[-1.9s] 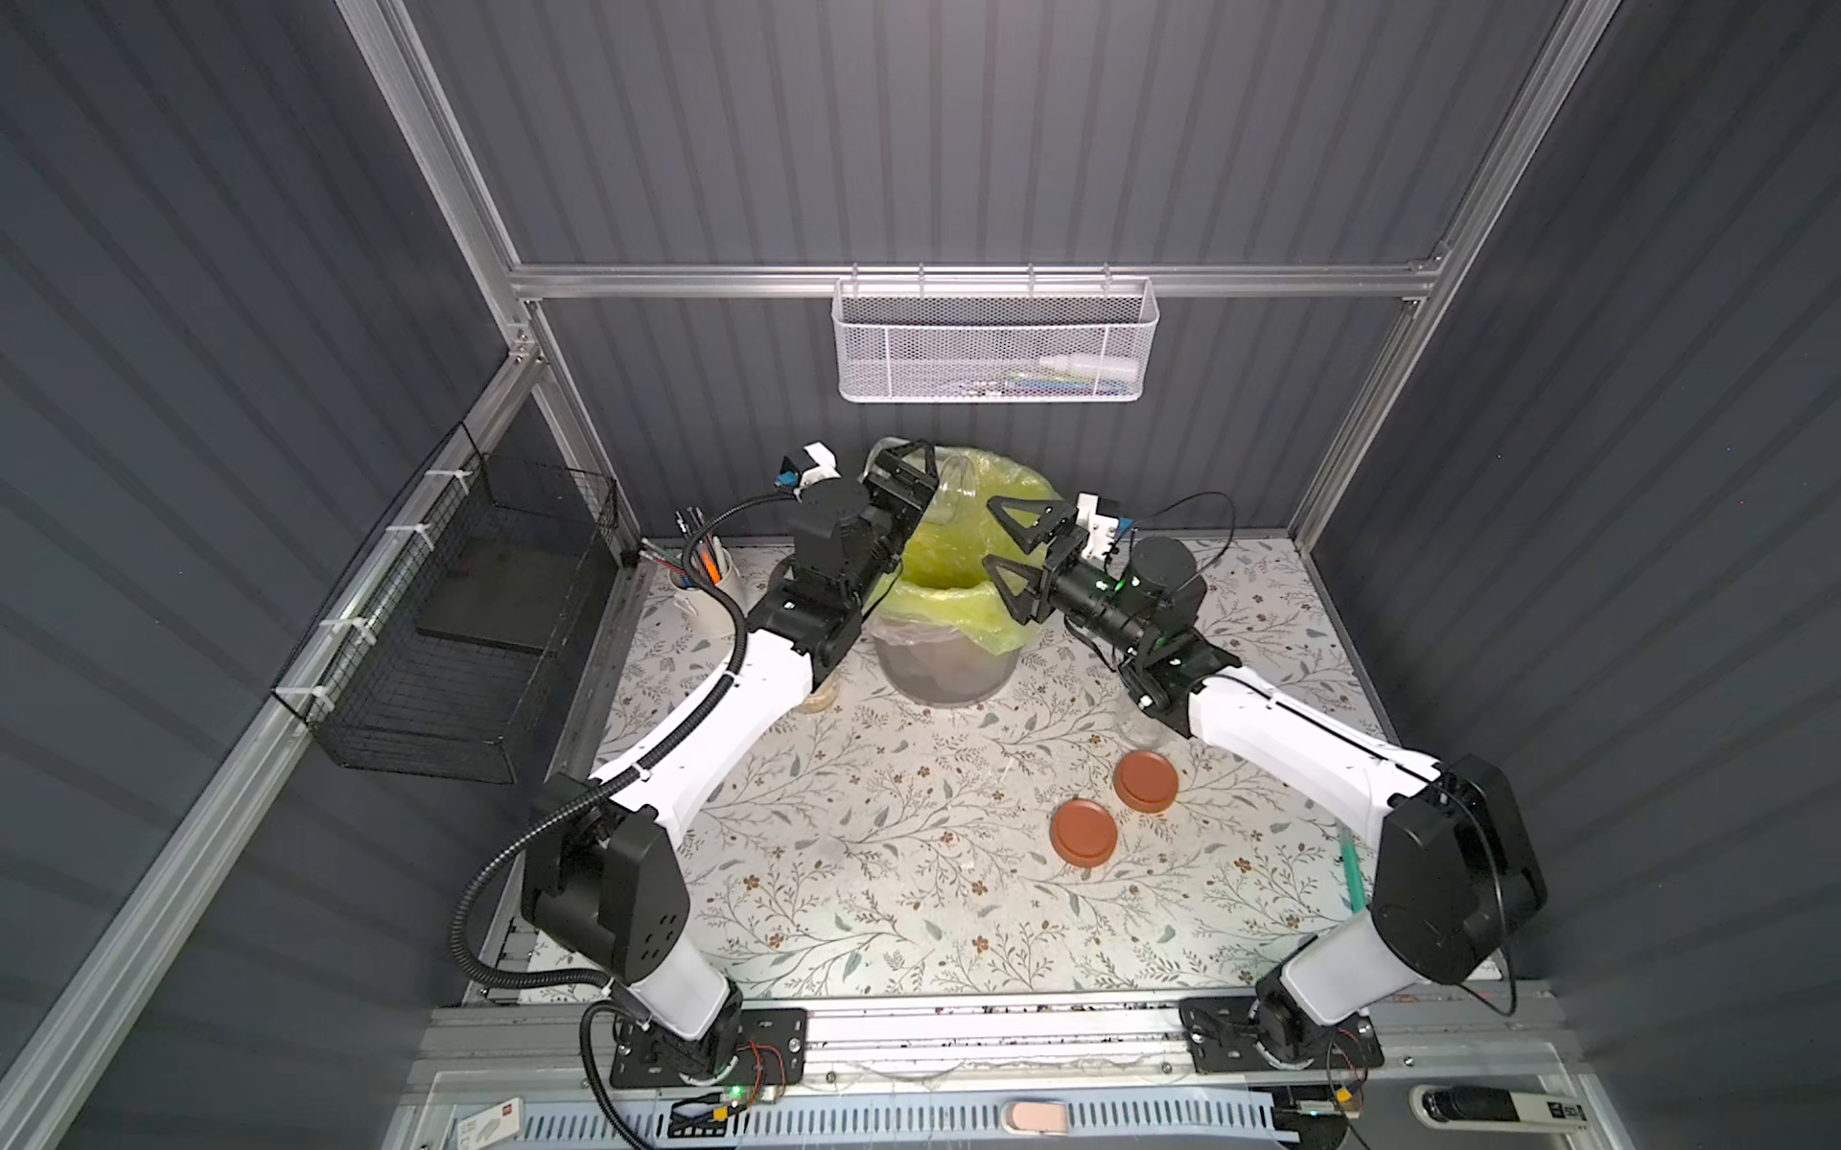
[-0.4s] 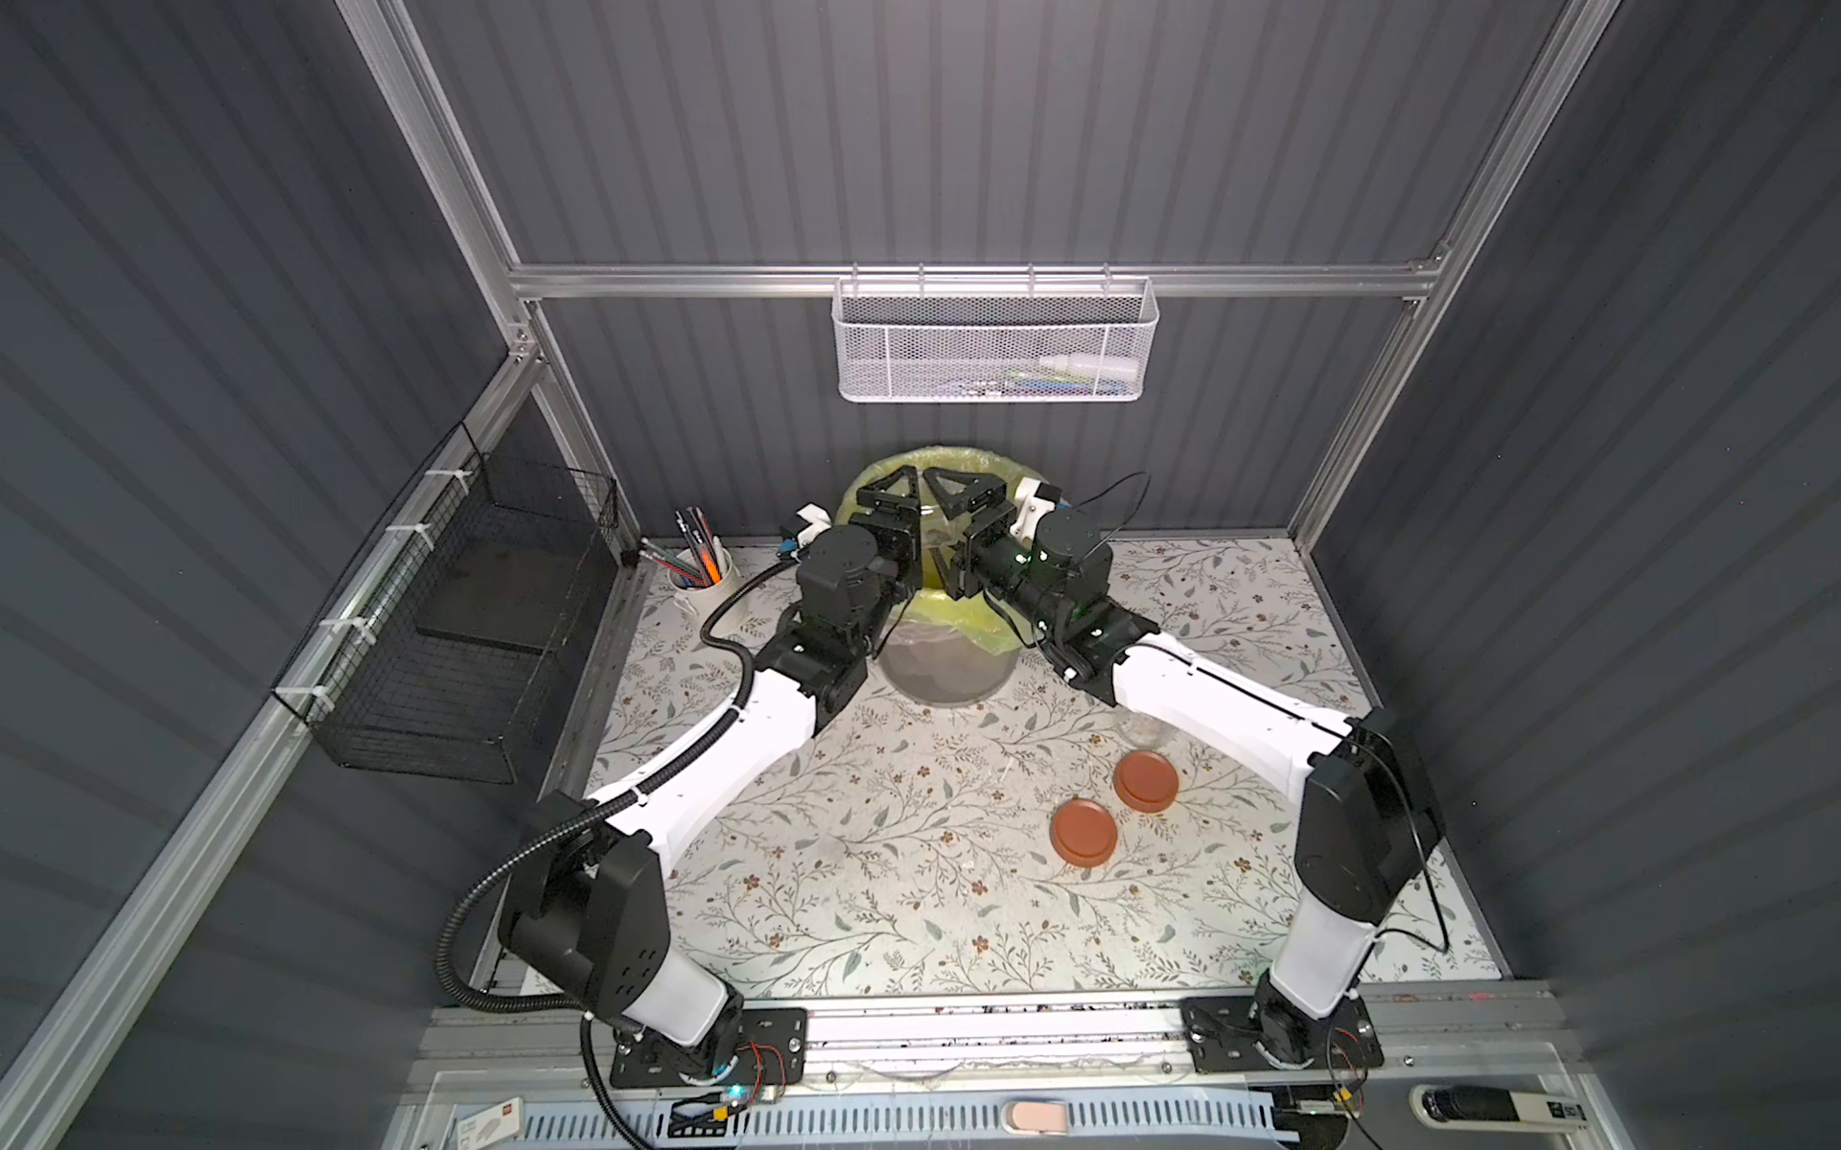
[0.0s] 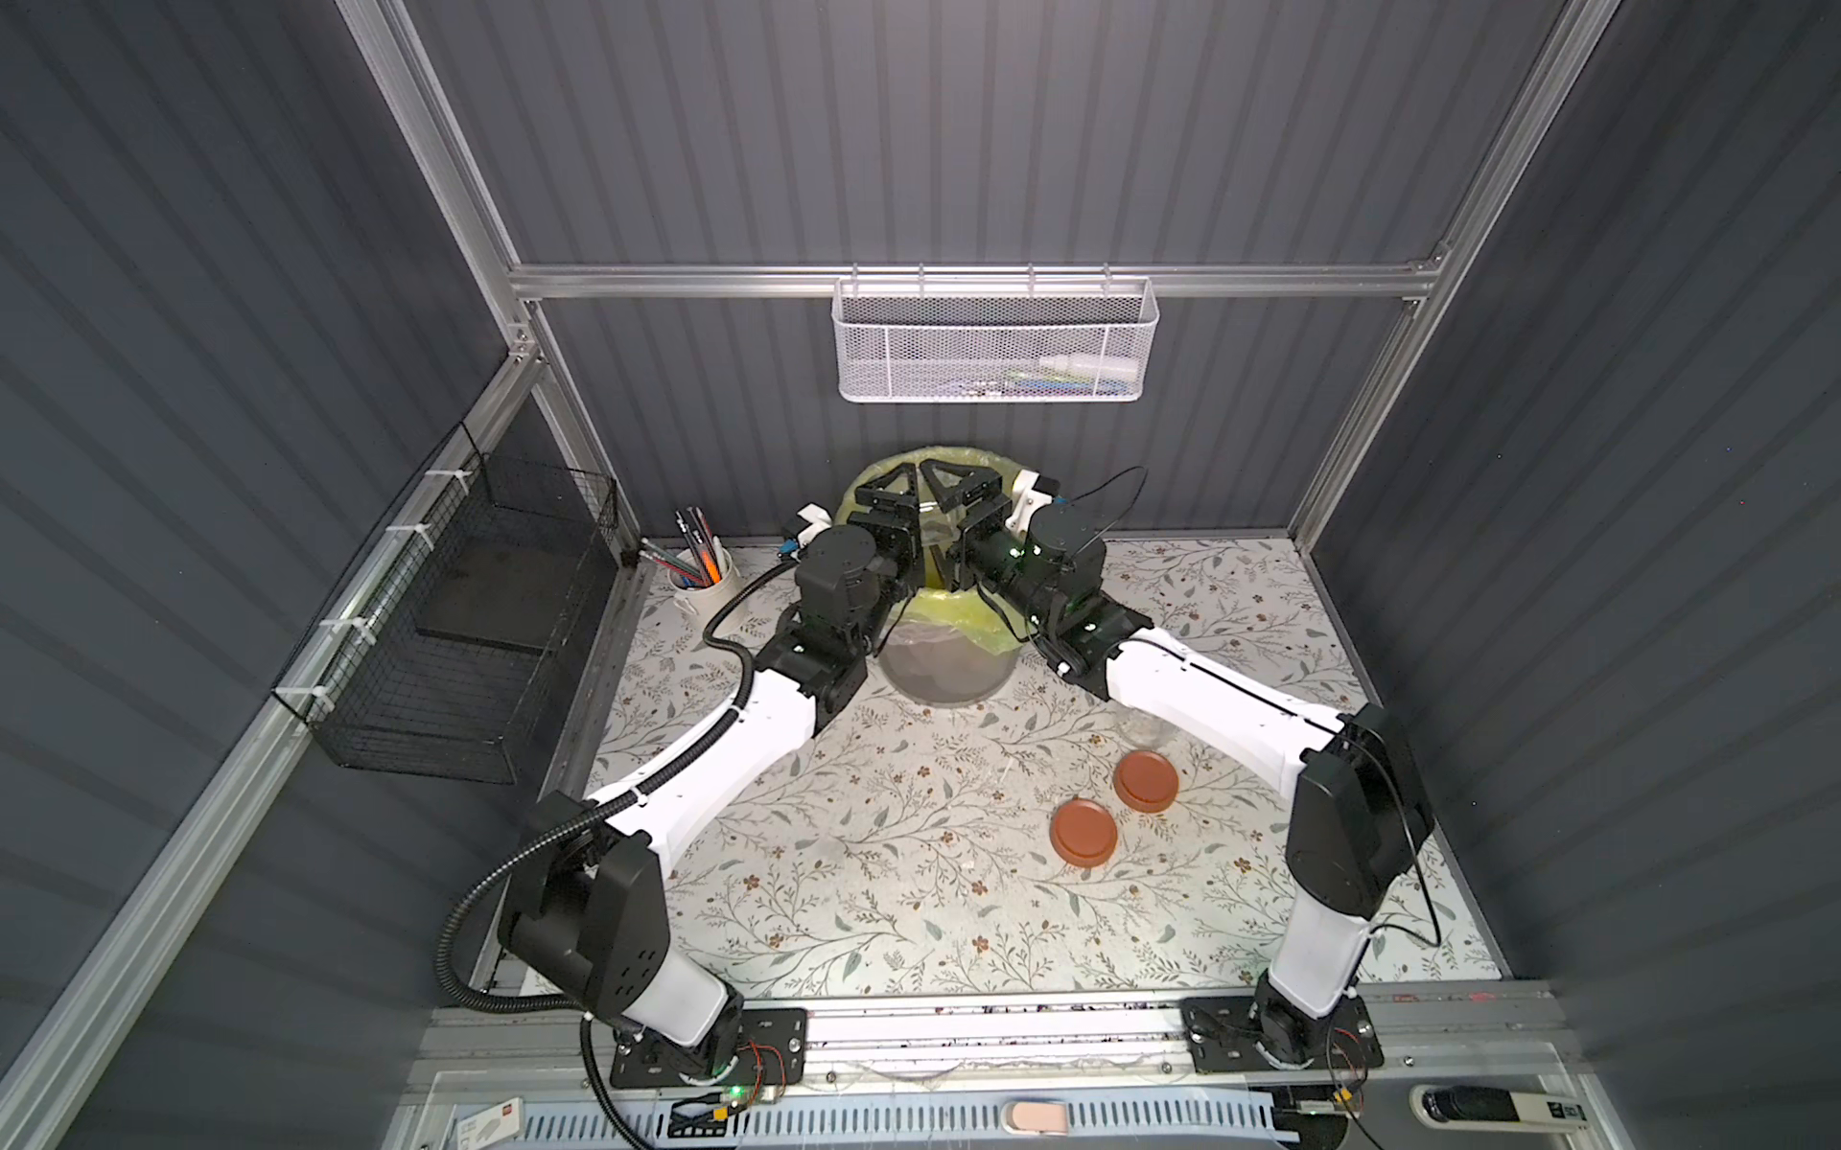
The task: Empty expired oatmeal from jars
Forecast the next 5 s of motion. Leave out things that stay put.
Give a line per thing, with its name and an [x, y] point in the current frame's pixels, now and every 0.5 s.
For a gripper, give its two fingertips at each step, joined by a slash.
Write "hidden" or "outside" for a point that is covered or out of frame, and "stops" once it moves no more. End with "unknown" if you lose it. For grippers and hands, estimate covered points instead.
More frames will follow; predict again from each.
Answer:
clear glass jar: [935, 529] [935, 526] [935, 523] [935, 517] [955, 524] [976, 530] [1005, 566] [1052, 706] [1048, 757] [1037, 758] [1029, 751]
robot's left gripper: [918, 524]/[913, 468] [923, 526]/[918, 470] [919, 527]/[914, 471] [902, 537]/[902, 471] [882, 524]/[891, 458] [833, 522]/[861, 459] [814, 571]/[864, 522] [805, 670]/[867, 633] [766, 725]/[834, 690] [733, 756]/[802, 718] [737, 753]/[805, 715]
robot's right gripper: [922, 463]/[924, 524] [921, 456]/[924, 516] [918, 462]/[921, 515] [915, 462]/[924, 510] [925, 445]/[941, 491] [952, 441]/[978, 486] [1004, 507]/[1037, 542] [1042, 662]/[1087, 686] [1021, 720]/[1077, 723] [1010, 737]/[1069, 724] [995, 721]/[1054, 703]

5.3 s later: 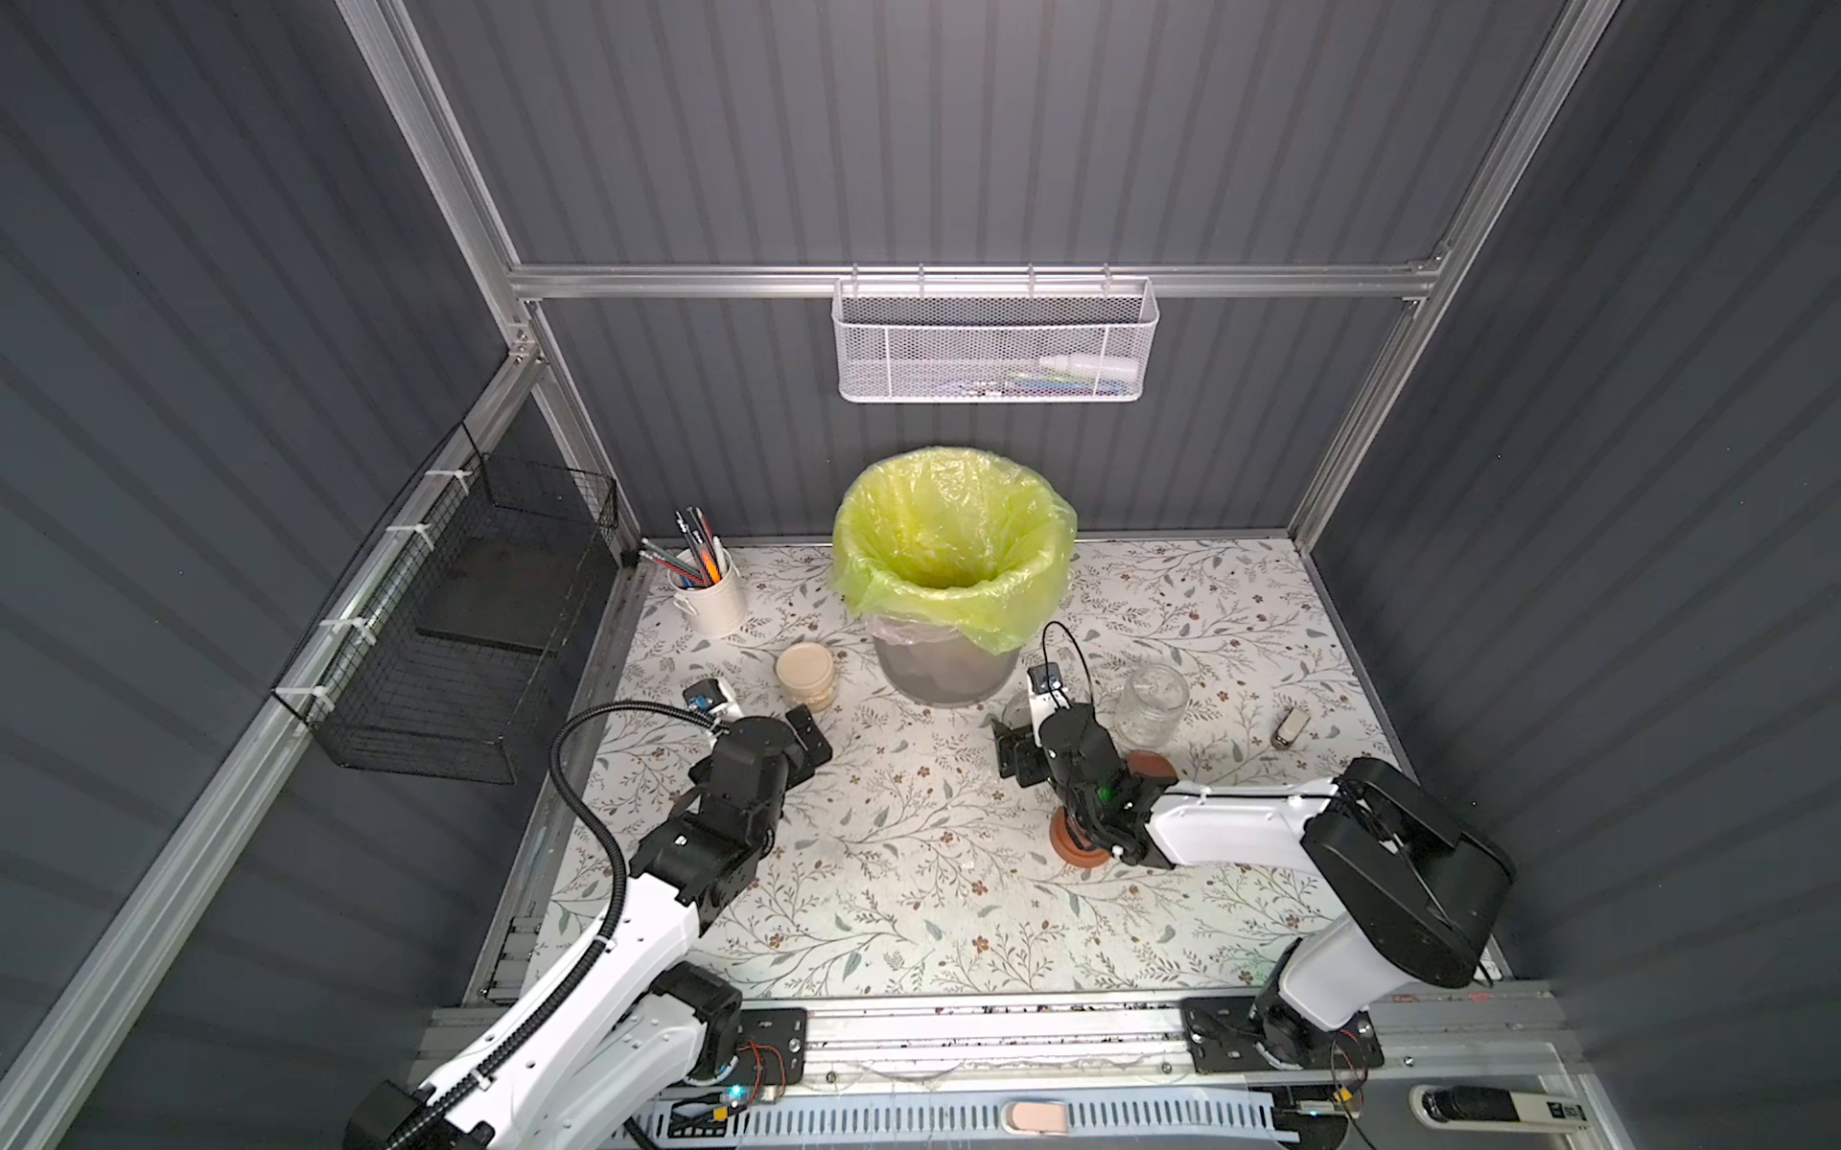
robot's left gripper: [738, 747]/[806, 711] [742, 744]/[811, 711] [743, 741]/[813, 708] [740, 741]/[811, 708] [727, 734]/[799, 700] [703, 742]/[778, 705] [676, 753]/[755, 714] [642, 774]/[723, 726] stops
robot's right gripper: [995, 722]/[1053, 704] [1000, 736]/[1058, 719] [996, 738]/[1055, 721] [993, 734]/[1060, 716] [1018, 712]/[1091, 697] [991, 740]/[1066, 710] [868, 760]/[934, 715] [802, 712]/[864, 676] [784, 693]/[844, 662] [779, 684]/[837, 655] [770, 665]/[828, 644]

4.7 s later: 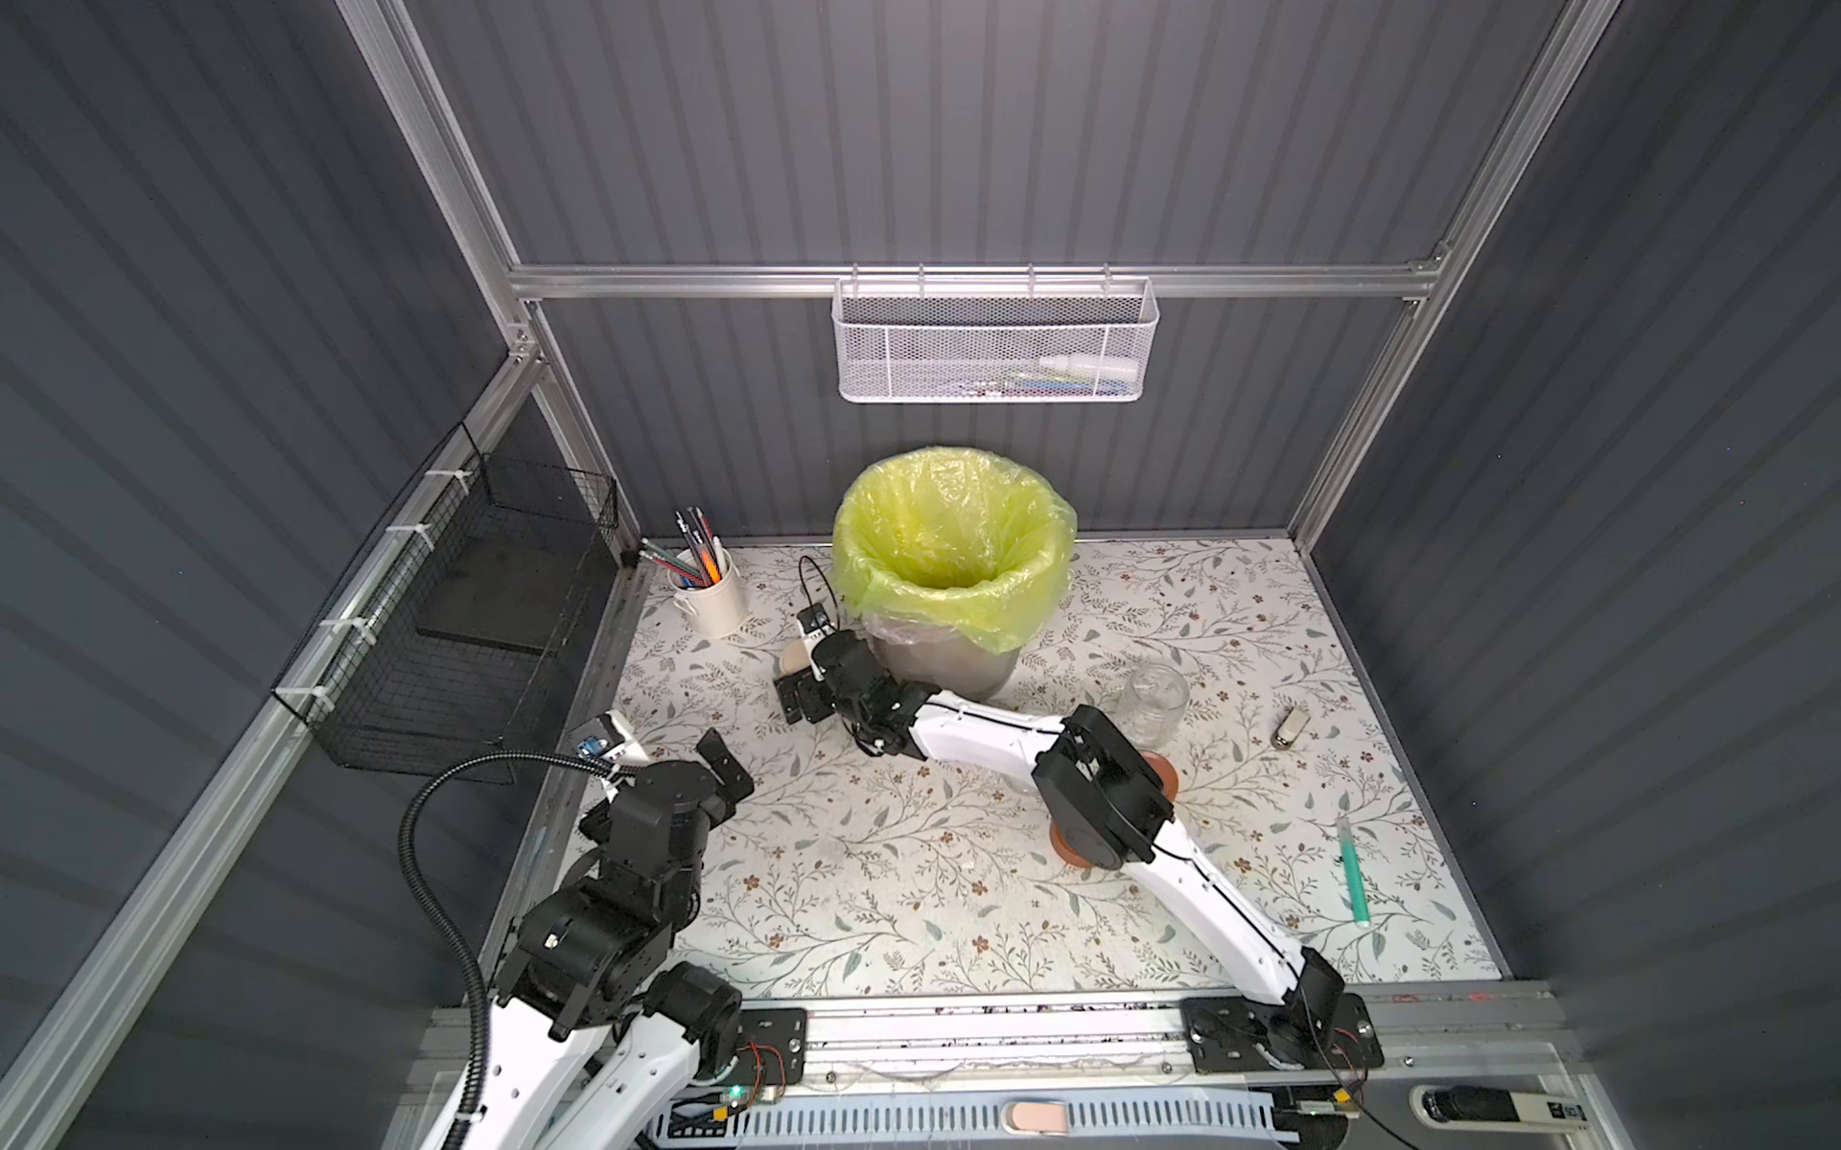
oatmeal jar with beige lid: [802, 673] [802, 670] [802, 673] [803, 672] [806, 670] [808, 667] [819, 689] [862, 726] [965, 737] [1032, 722] [1023, 715]
robot's left gripper: [637, 783]/[718, 735] [637, 782]/[719, 736] [641, 777]/[722, 731] [643, 777]/[724, 731] [642, 777]/[724, 732] [642, 777]/[724, 732] [646, 764]/[732, 729] [703, 735]/[787, 722] [802, 715]/[872, 730] [903, 731]/[962, 776] [953, 728]/[1007, 787]
robot's right gripper: [773, 682]/[831, 654] [772, 673]/[830, 651] [776, 694]/[833, 671] [773, 686]/[831, 663] [776, 682]/[832, 661] [780, 677]/[829, 658] [785, 705]/[835, 680] [830, 750]/[883, 722] [935, 760]/[993, 737] [1008, 728]/[1070, 719] [995, 711]/[1056, 705]

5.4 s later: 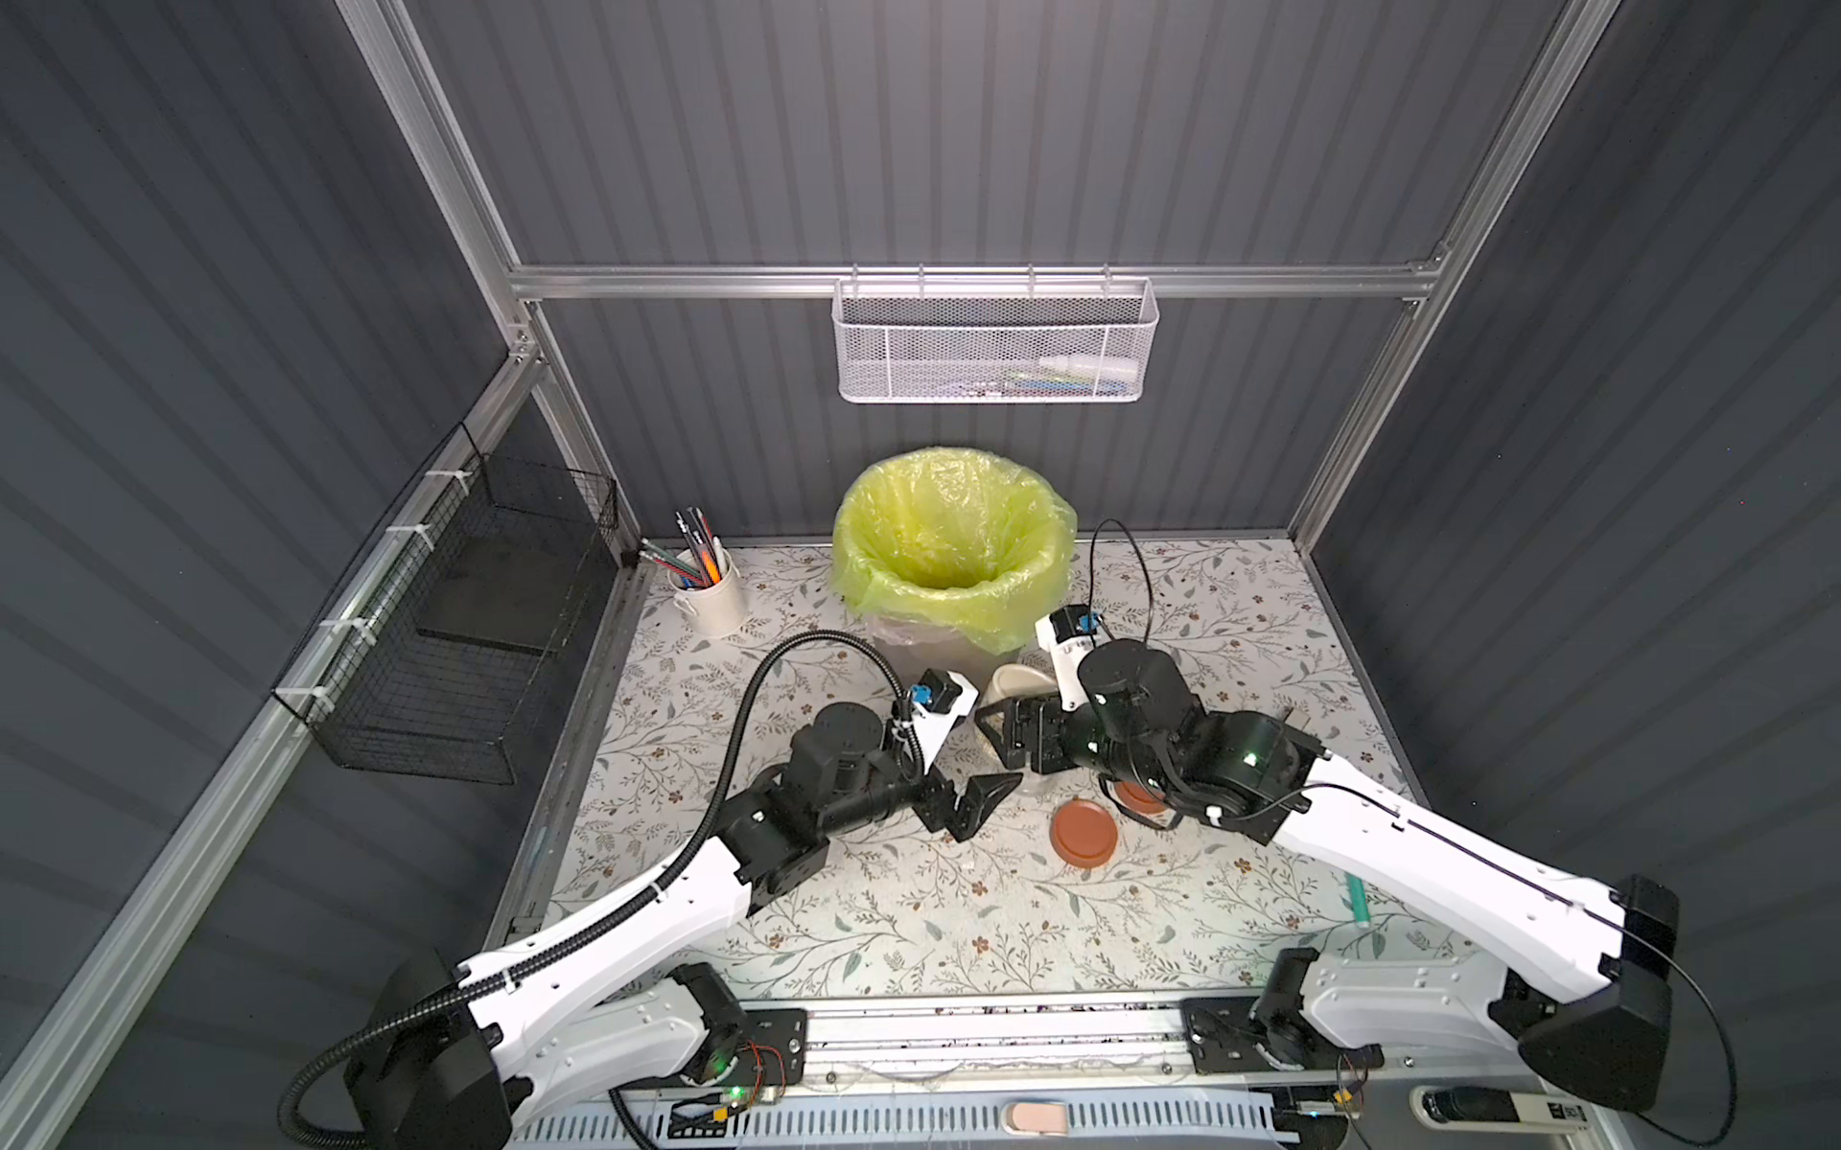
robot's left gripper: [968, 720]/[1020, 778] [976, 715]/[1028, 774] [979, 708]/[1031, 768] [979, 707]/[1031, 766] [978, 700]/[1032, 758] [984, 705]/[1030, 754] [988, 701]/[1034, 751] [982, 704]/[1029, 752] [968, 691]/[1019, 739] stops
robot's right gripper: [980, 714]/[1038, 706] [975, 718]/[1032, 706] [971, 720]/[1027, 707] [965, 723]/[1020, 708] [961, 721]/[1017, 706] [961, 719]/[1017, 702] [963, 717]/[1021, 698] [962, 733]/[1025, 706] [970, 756]/[1031, 725] [1007, 740]/[1063, 720] [1057, 659]/[1112, 699]

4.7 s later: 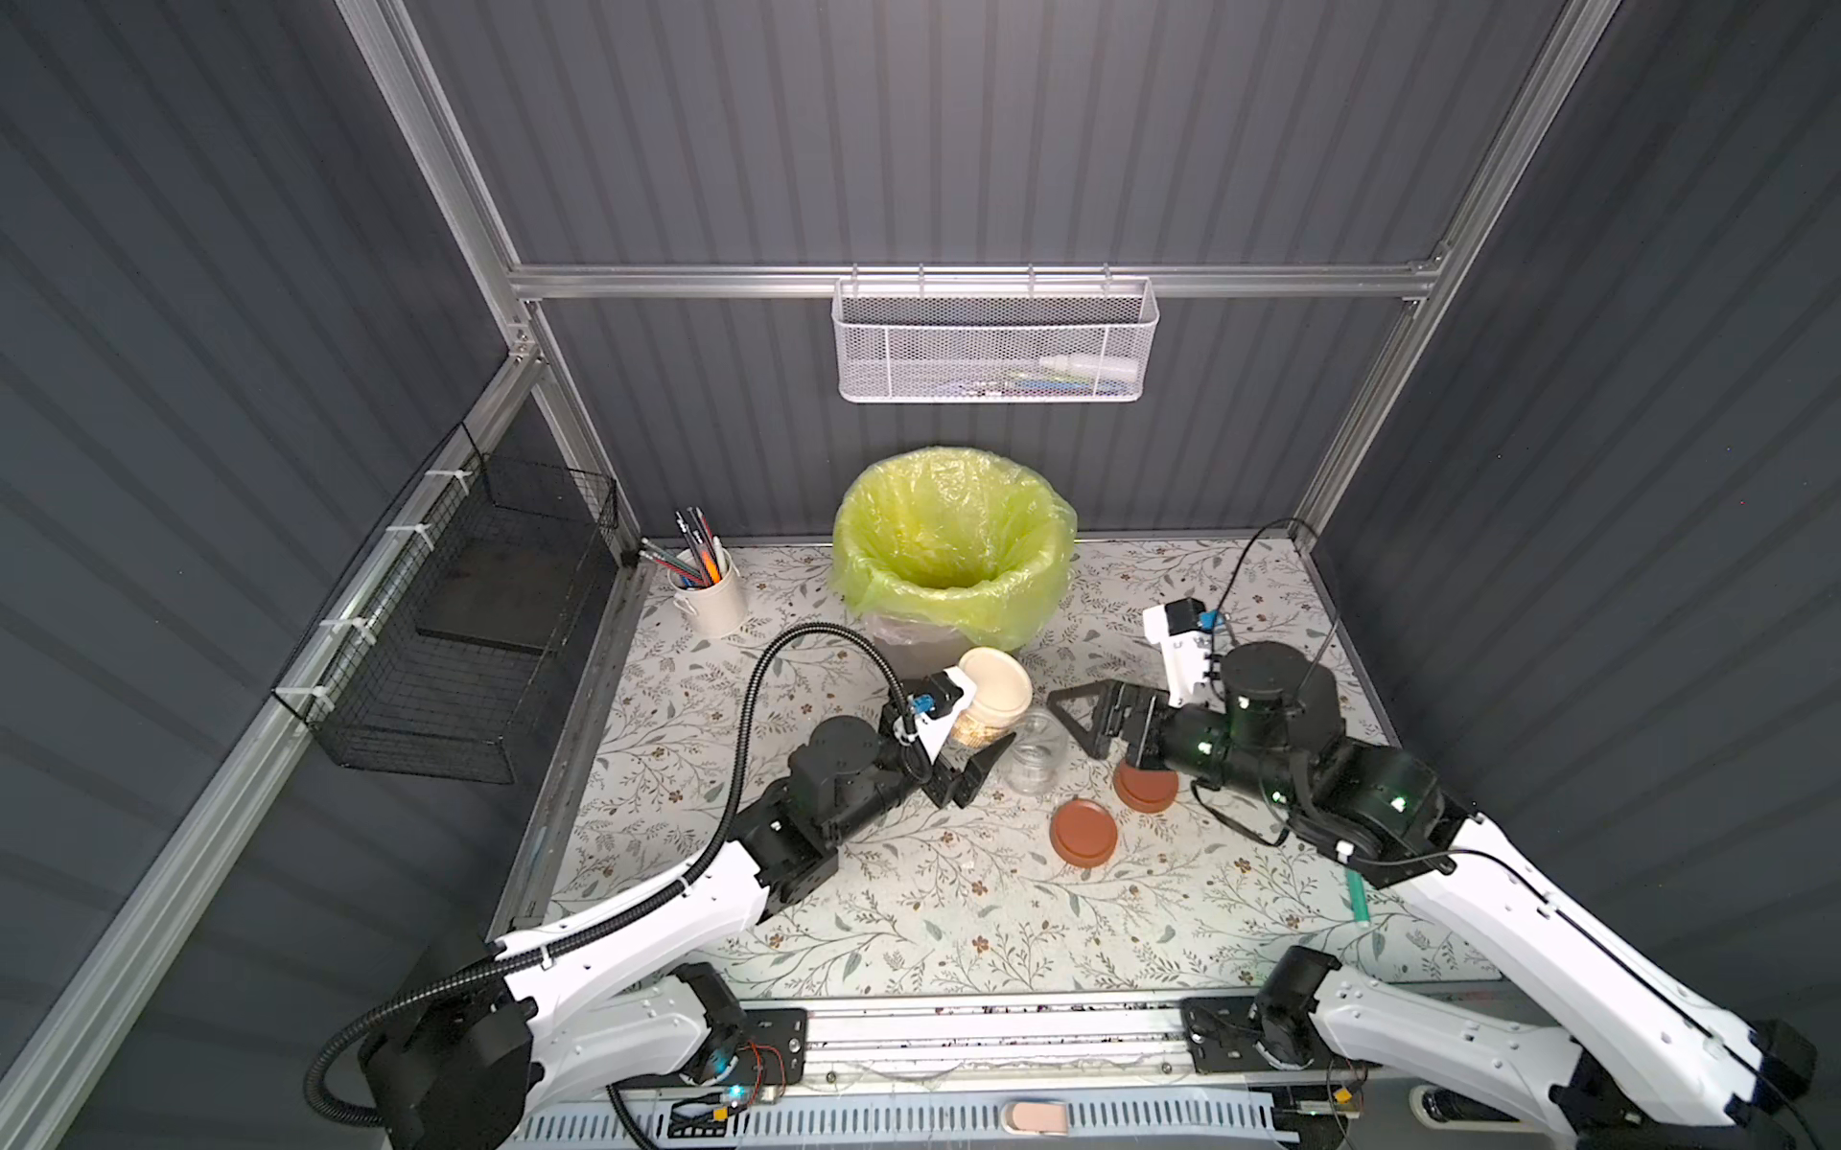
oatmeal jar with beige lid: [984, 699] [995, 708] [999, 712] [1002, 718] [1003, 722] [1005, 726] [1006, 729] [1003, 729] [1000, 722] [997, 709] [992, 699]
robot's right gripper: [1049, 700]/[1105, 707] [1035, 664]/[1096, 709] [1005, 658]/[1069, 706] [989, 669]/[1057, 714] [979, 685]/[1042, 721] [984, 688]/[1038, 708] [980, 706]/[1029, 699] [983, 725]/[1024, 688] [982, 731]/[1017, 685] [979, 756]/[1021, 698] [1015, 777]/[1059, 715]

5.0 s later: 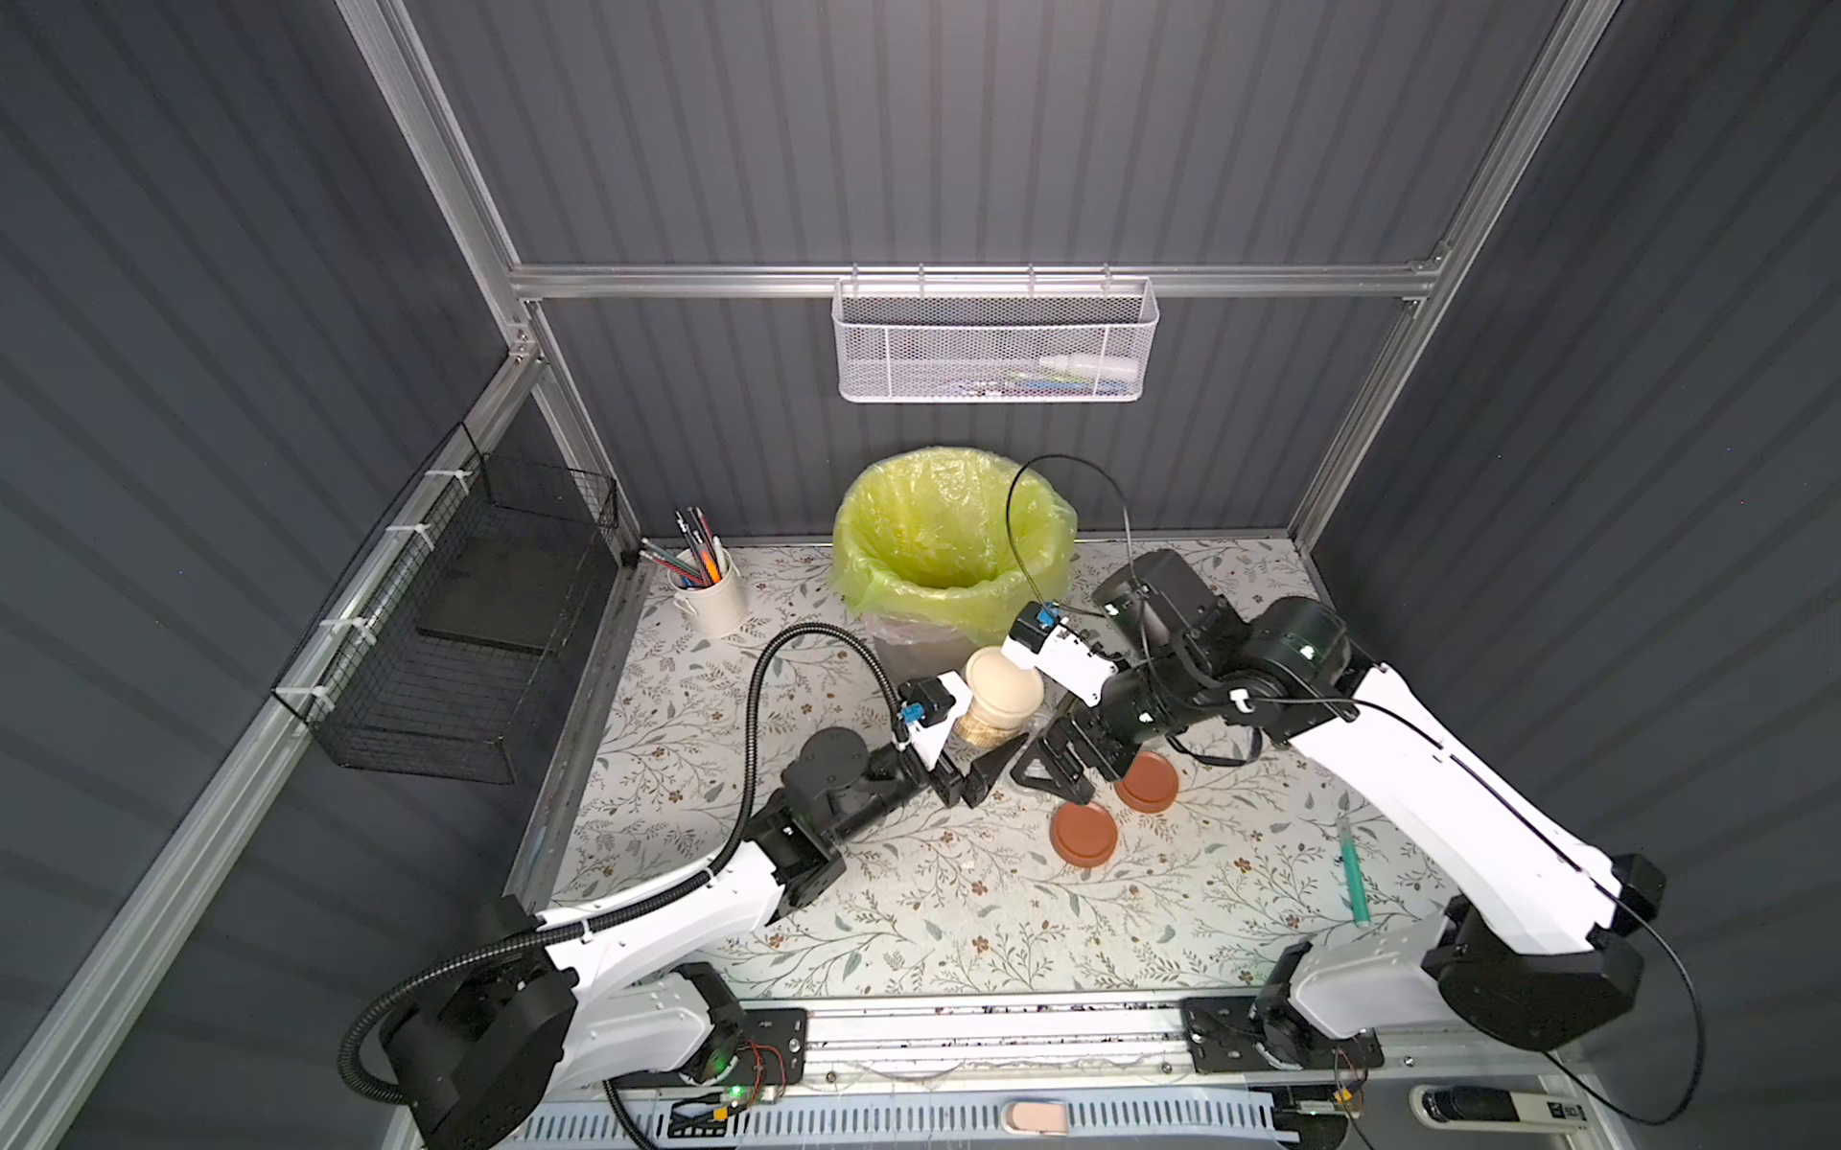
robot's right gripper: [1015, 777]/[1059, 715] [1058, 678]/[1122, 690] [1028, 680]/[1096, 730] [997, 650]/[1063, 702] [985, 652]/[1052, 704] [973, 658]/[1042, 704] [971, 672]/[1041, 712] [976, 678]/[1039, 701] [976, 689]/[1029, 678] [981, 701]/[1018, 664] [989, 715]/[1013, 661]

